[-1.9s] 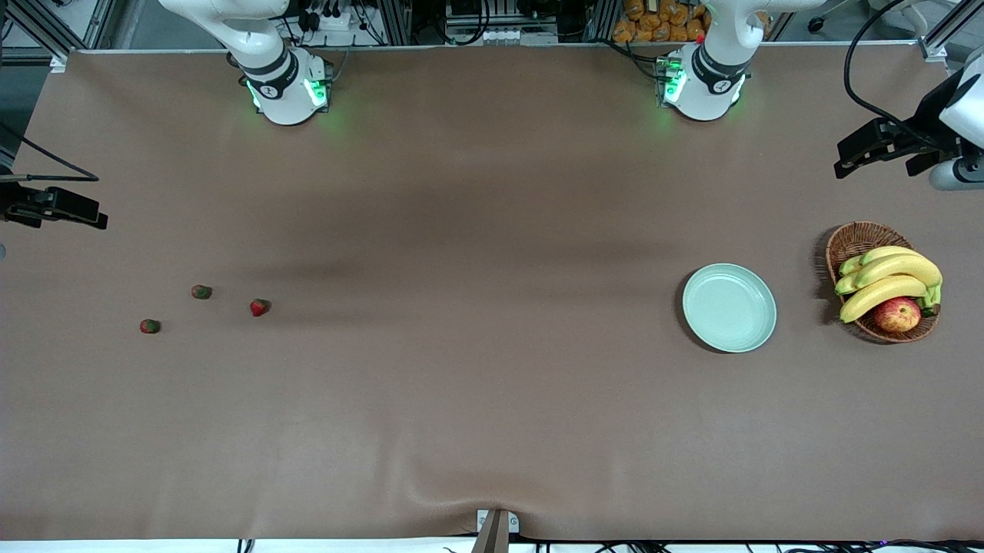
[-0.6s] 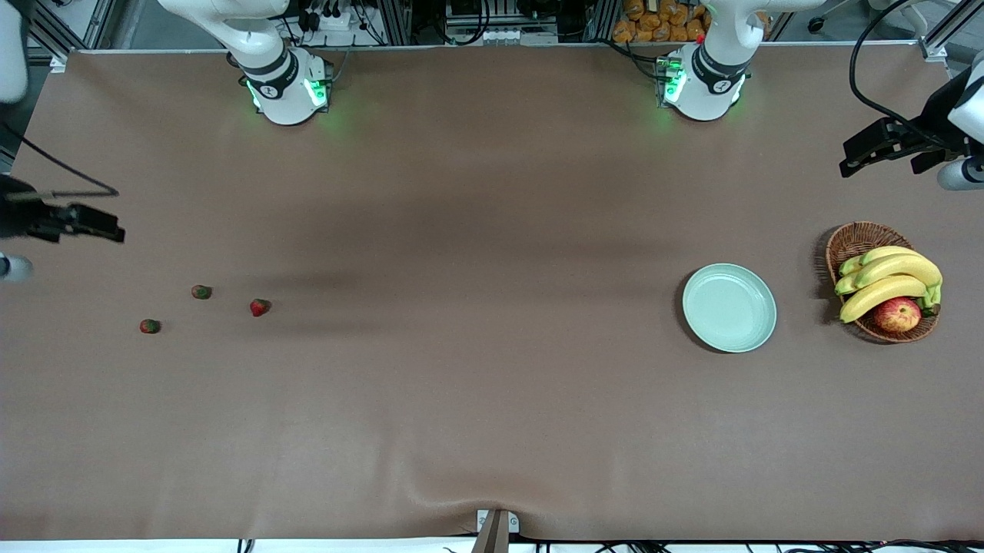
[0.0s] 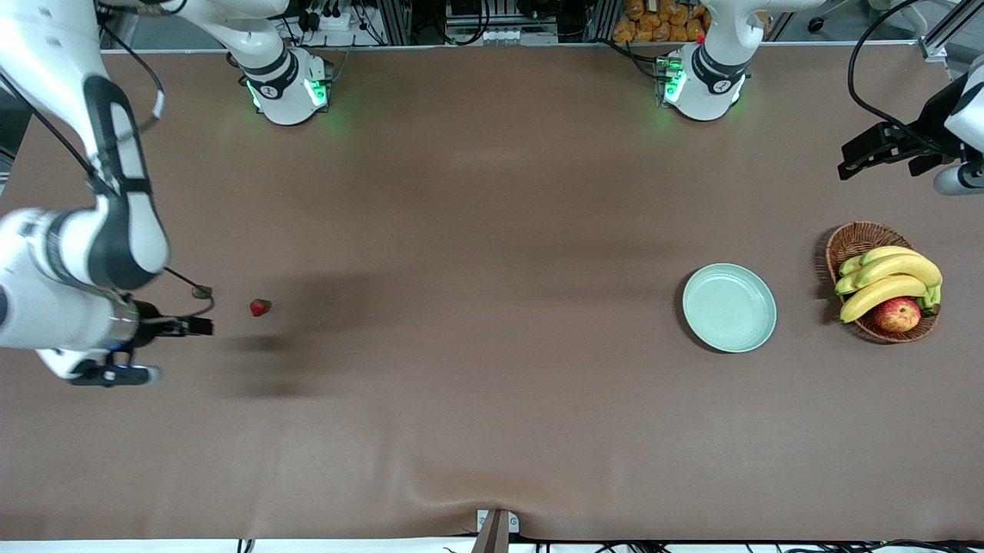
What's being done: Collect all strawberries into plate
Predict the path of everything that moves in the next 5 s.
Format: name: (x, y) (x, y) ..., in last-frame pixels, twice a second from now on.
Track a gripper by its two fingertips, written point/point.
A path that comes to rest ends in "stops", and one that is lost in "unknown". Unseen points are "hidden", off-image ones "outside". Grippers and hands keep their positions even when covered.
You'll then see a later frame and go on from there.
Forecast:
bright red strawberry: (260, 307) (260, 307) hidden hidden hidden hidden hidden hidden (489, 287) hidden hidden
robot's left gripper: (842, 176)/(907, 171) (829, 185)/(893, 182) (808, 201)/(868, 199) (778, 226)/(836, 226) (752, 242)/(808, 242) (704, 253)/(758, 249) (656, 259)/(704, 252) (599, 260)/(643, 249) (522, 269)/(566, 260) (477, 289)/(519, 291) (475, 289)/(512, 293)
robot's right gripper: (164, 330)/(209, 329) (221, 312)/(259, 313) (235, 308)/(269, 308) (249, 306)/(267, 306) (266, 325)/(279, 325) (405, 304)/(416, 304) (484, 285)/(495, 284) (464, 293)/(491, 294) (347, 319)/(379, 327) (214, 321)/(254, 320) (153, 301)/(192, 295)

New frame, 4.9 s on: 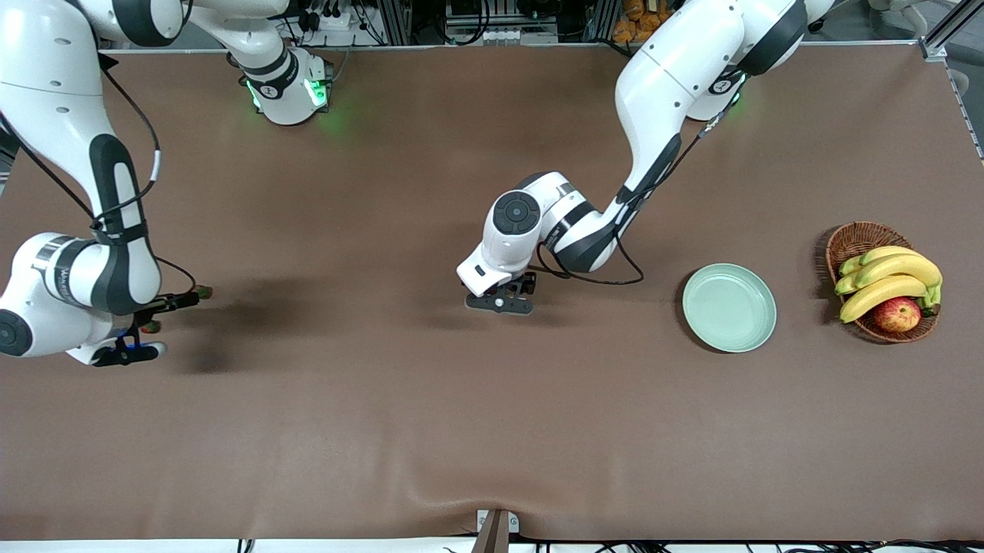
dark strawberry with green top: (201, 292) (201, 292) hidden hidden hidden hidden hidden hidden (492, 301) hidden hidden
robot's left gripper: (476, 290)/(513, 294) (475, 287)/(500, 291) (480, 289)/(493, 292) (542, 309)/(557, 309) (681, 286)/(697, 282) (724, 297)/(739, 294) (722, 320)/(753, 312) (659, 310)/(700, 298) (558, 289)/(597, 271) (489, 302)/(523, 281) (470, 312)/(504, 295)
robot's right gripper: (156, 303)/(195, 297) (165, 298)/(203, 292) (175, 293)/(208, 288) (187, 289)/(207, 285) (208, 303)/(221, 300) (334, 315)/(346, 314) (470, 292)/(483, 290) (503, 280)/(518, 278) (442, 301)/(474, 299) (273, 325)/(310, 324) (176, 333)/(214, 326)

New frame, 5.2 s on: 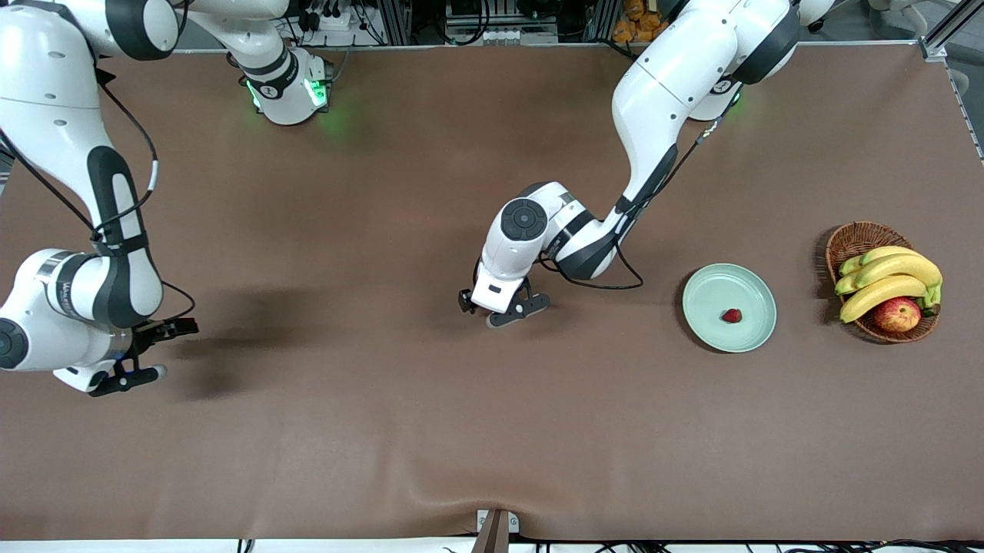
robot's left gripper: (471, 310)/(500, 299) (475, 309)/(501, 300) (482, 307)/(494, 303) (548, 318)/(561, 311) (659, 309)/(672, 301) (705, 303)/(720, 296) (716, 310)/(757, 297) (623, 302)/(663, 285) (580, 297)/(618, 280) (568, 295)/(605, 278) (538, 293)/(573, 274)
robot's right gripper: (155, 339)/(195, 327) (129, 338)/(168, 325) (127, 337)/(164, 322) (143, 332)/(161, 324) (175, 346)/(187, 339) (306, 347)/(319, 343) (436, 300)/(450, 301) (493, 274)/(507, 275) (505, 273)/(526, 276) (439, 292)/(477, 302) (319, 279)/(365, 288)

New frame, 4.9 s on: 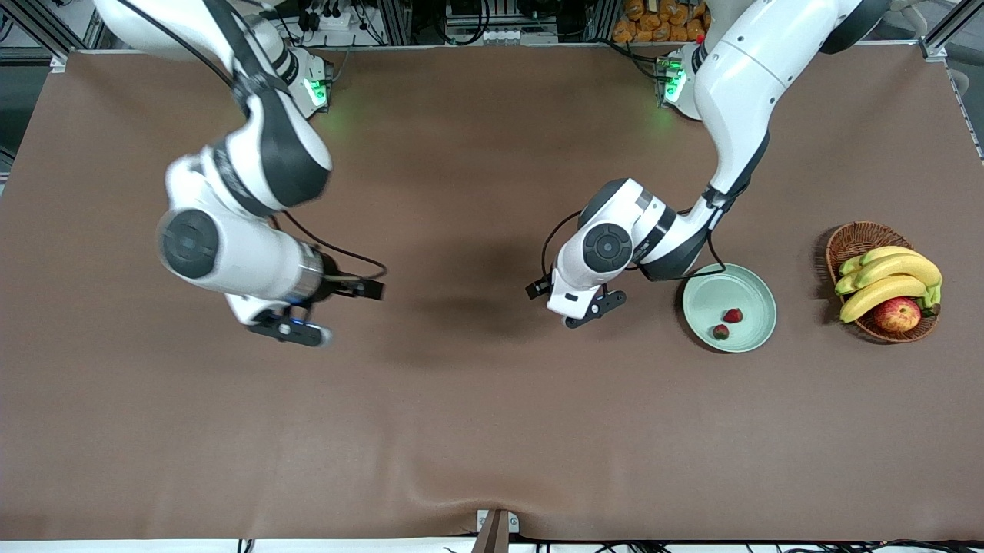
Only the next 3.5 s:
robot's left gripper: (538, 291)/(574, 273) (550, 301)/(580, 279) (546, 299)/(572, 279) (550, 295)/(560, 288) (625, 302)/(637, 294) (703, 299)/(718, 294) (710, 310)/(752, 297) (756, 288)/(809, 271)
robot's right gripper: (332, 283)/(378, 292) (205, 266)/(256, 270) (91, 246)/(147, 246) (60, 229)/(116, 228) (71, 227)/(126, 225) (72, 226)/(127, 224) (74, 227)/(129, 225) (84, 225)/(140, 220)

